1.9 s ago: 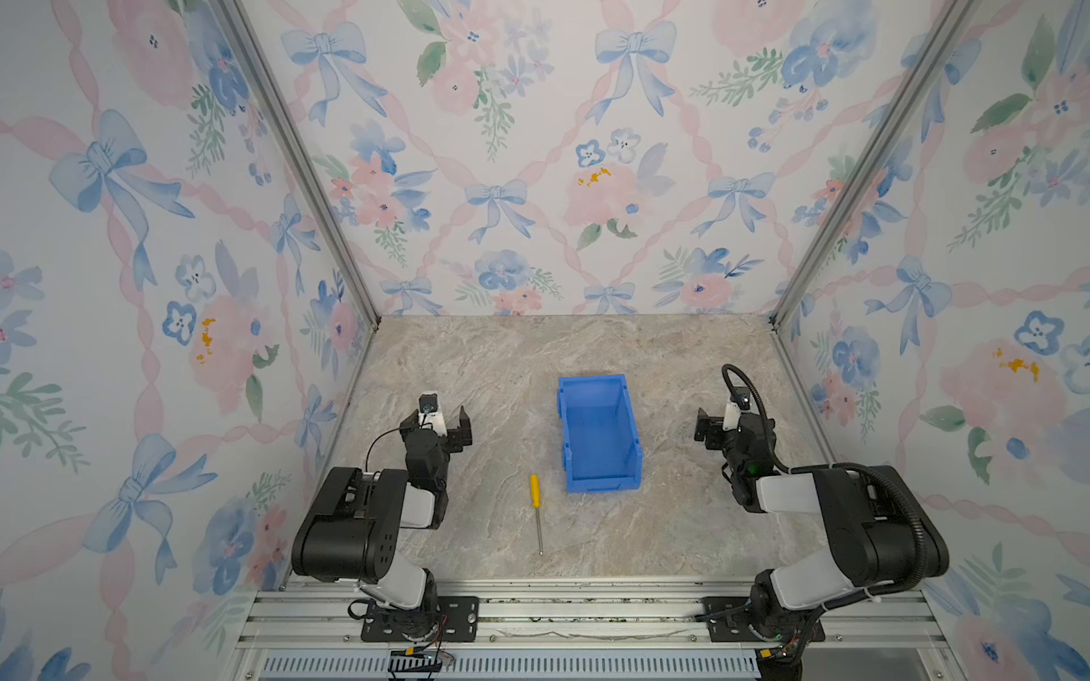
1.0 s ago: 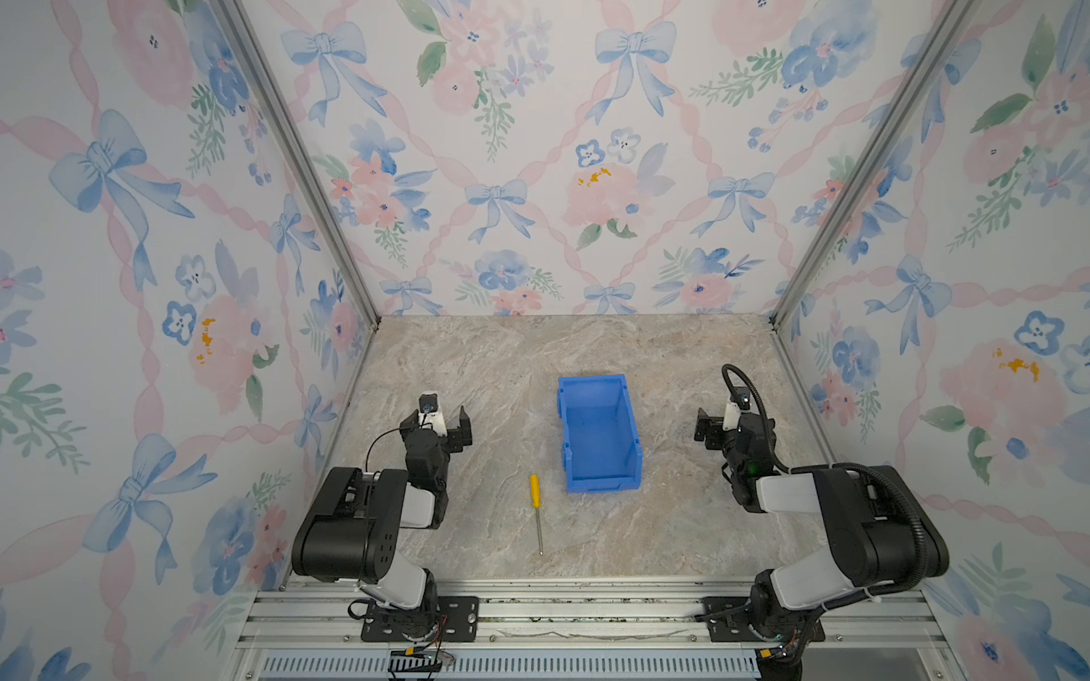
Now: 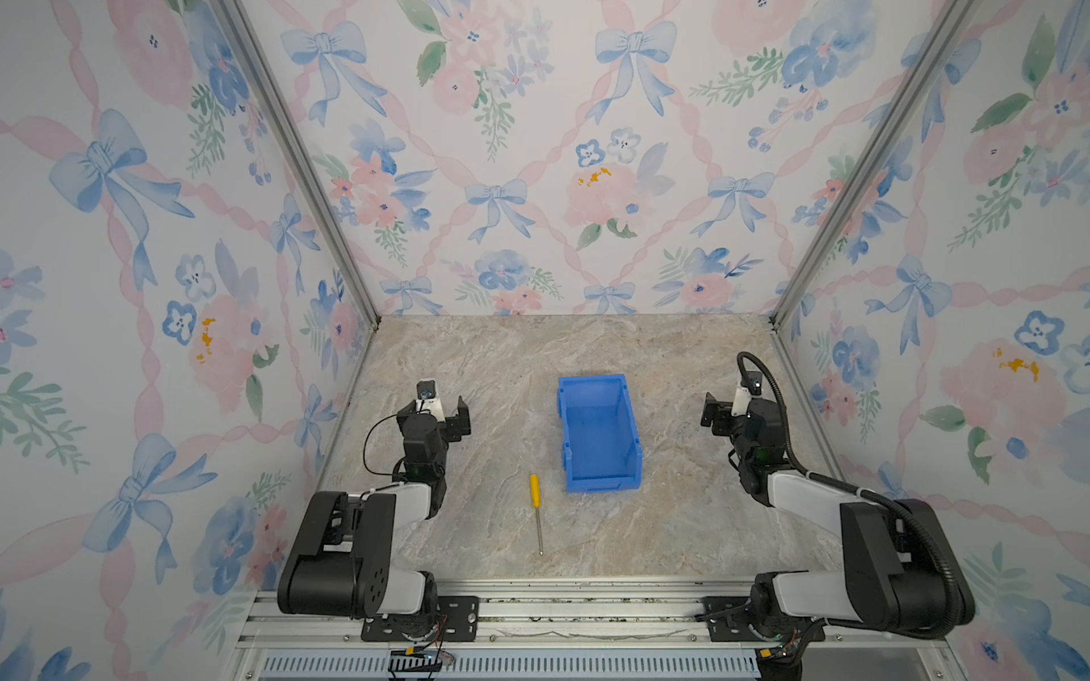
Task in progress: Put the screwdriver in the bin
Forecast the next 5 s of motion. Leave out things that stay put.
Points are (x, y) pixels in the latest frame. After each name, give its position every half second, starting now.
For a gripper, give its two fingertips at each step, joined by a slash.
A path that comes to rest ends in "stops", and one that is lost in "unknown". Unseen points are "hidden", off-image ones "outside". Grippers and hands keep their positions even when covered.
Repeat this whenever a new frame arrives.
yellow-handled screwdriver: (536, 509) (536, 509) (536, 509) (536, 509) (538, 509) (534, 512) (540, 491) (569, 442) (610, 412) (614, 421) (617, 430)
robot's left gripper: (418, 403)/(461, 400) (453, 413)/(495, 403) (502, 480)/(544, 473) (513, 489)/(544, 484) (520, 490)/(538, 488) (527, 490)/(532, 489) (528, 472)/(534, 470) (559, 409)/(565, 408) (606, 387)/(611, 387) (624, 390)/(629, 389) (612, 408)/(617, 408)
robot's right gripper: (708, 395)/(752, 398) (726, 374)/(775, 386) (696, 413)/(742, 419) (681, 424)/(725, 426) (678, 423)/(723, 425) (682, 423)/(727, 424) (682, 427)/(728, 428) (682, 423)/(727, 425) (685, 421)/(731, 425) (693, 421)/(739, 427) (695, 423)/(741, 429)

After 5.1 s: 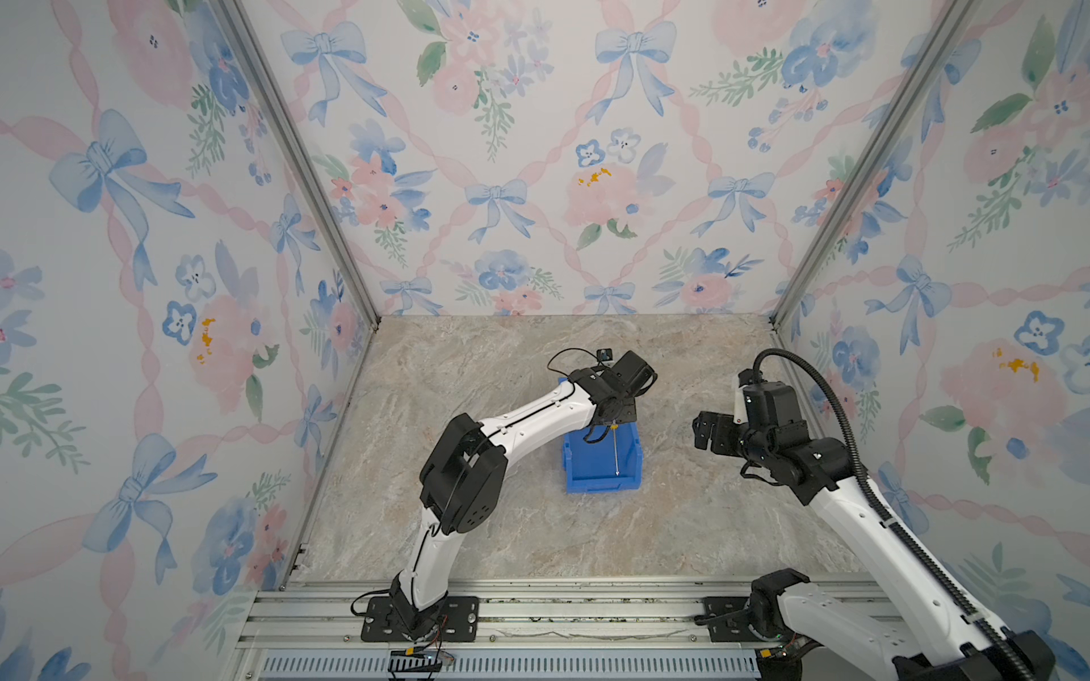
robot's left gripper: (610, 410)/(616, 409) (608, 414)/(613, 413) (605, 421)/(610, 420) (607, 420)/(612, 419) (597, 423)/(602, 423) (595, 425)/(600, 424) (593, 427)/(600, 426) (590, 430)/(608, 429) (583, 418)/(630, 421) (495, 430)/(543, 432) (418, 469)/(466, 458)
robot's right gripper: (695, 423)/(741, 429) (693, 424)/(739, 430) (693, 425)/(738, 431) (694, 426)/(739, 432) (694, 426)/(739, 432) (694, 428)/(740, 434) (694, 427)/(740, 433) (699, 425)/(745, 431) (717, 424)/(764, 434) (722, 438)/(769, 451) (726, 454)/(775, 458)

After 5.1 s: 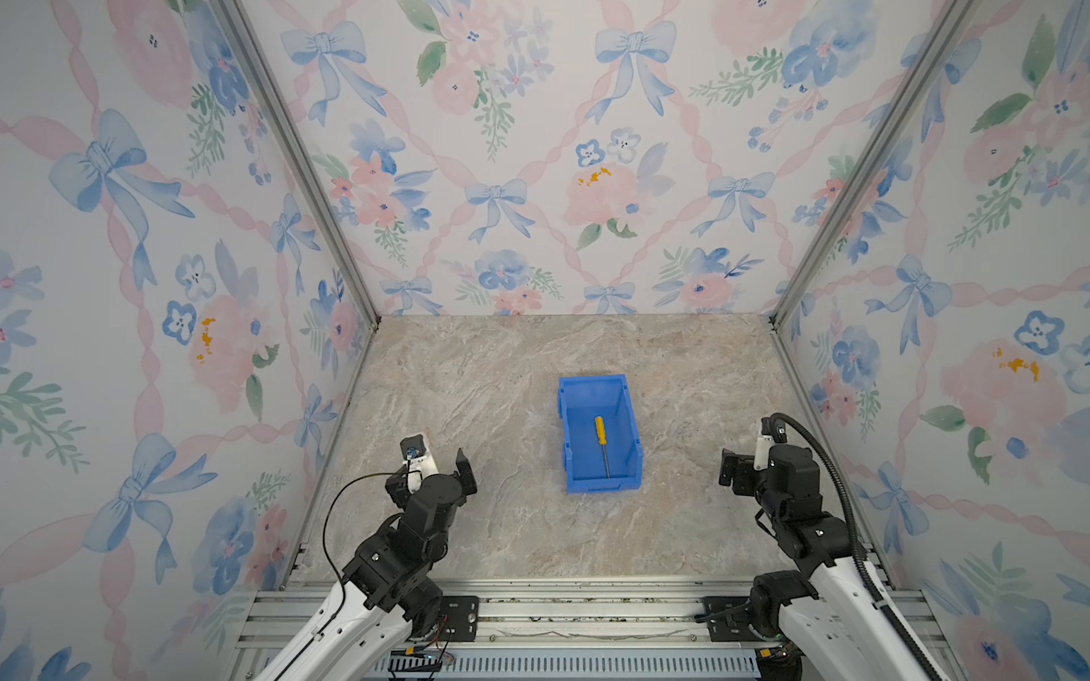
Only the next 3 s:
robot's left gripper: (411, 465)/(460, 452) (412, 457)/(460, 453) (407, 453)/(453, 449) (416, 444)/(461, 443) (426, 415)/(469, 416) stops
robot's right gripper: (724, 453)/(772, 456) (719, 450)/(767, 452) (714, 450)/(760, 452) (708, 432)/(752, 434) (704, 413)/(747, 415) (703, 405)/(745, 408) (704, 403)/(746, 406)

